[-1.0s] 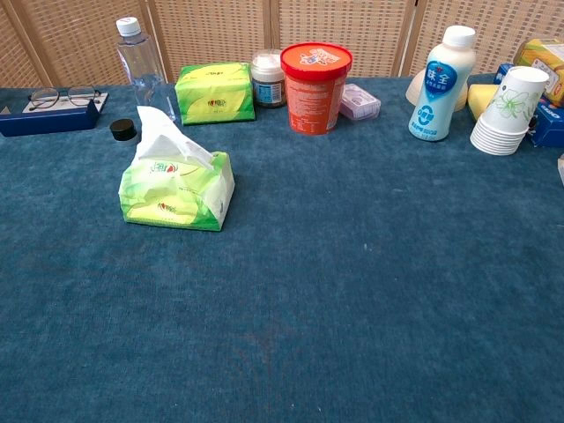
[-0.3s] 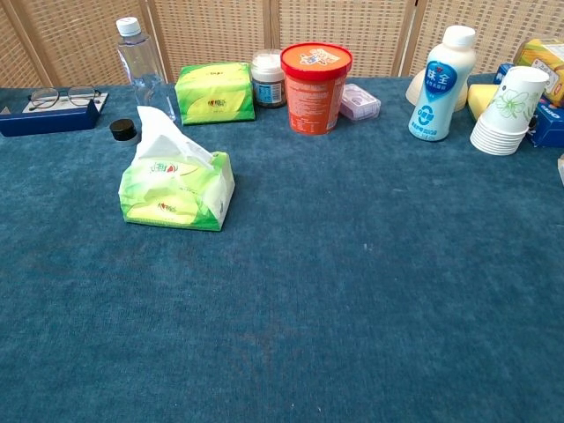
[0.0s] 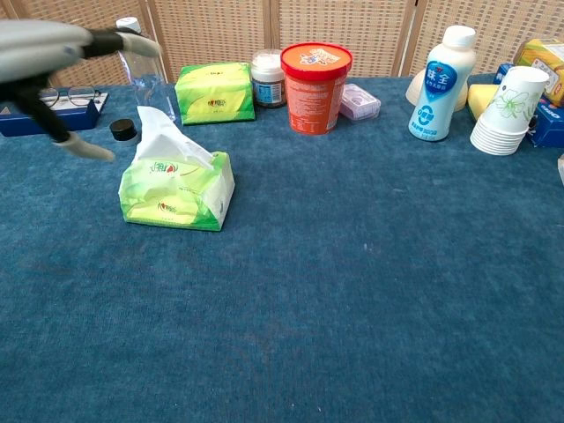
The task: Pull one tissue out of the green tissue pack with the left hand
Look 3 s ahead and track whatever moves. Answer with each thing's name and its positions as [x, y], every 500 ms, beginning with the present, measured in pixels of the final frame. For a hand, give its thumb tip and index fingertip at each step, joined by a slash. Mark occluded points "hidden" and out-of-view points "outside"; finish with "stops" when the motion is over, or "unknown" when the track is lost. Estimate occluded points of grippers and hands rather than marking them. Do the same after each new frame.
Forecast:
white tissue: [167, 144] [167, 144] [153, 145] [135, 66] [88, 145] [36, 305] [21, 345]
left robot hand: [113, 157]/[159, 54] [171, 174]/[204, 117] [162, 151]/[161, 139] outside [4, 178]/[12, 172] outside outside

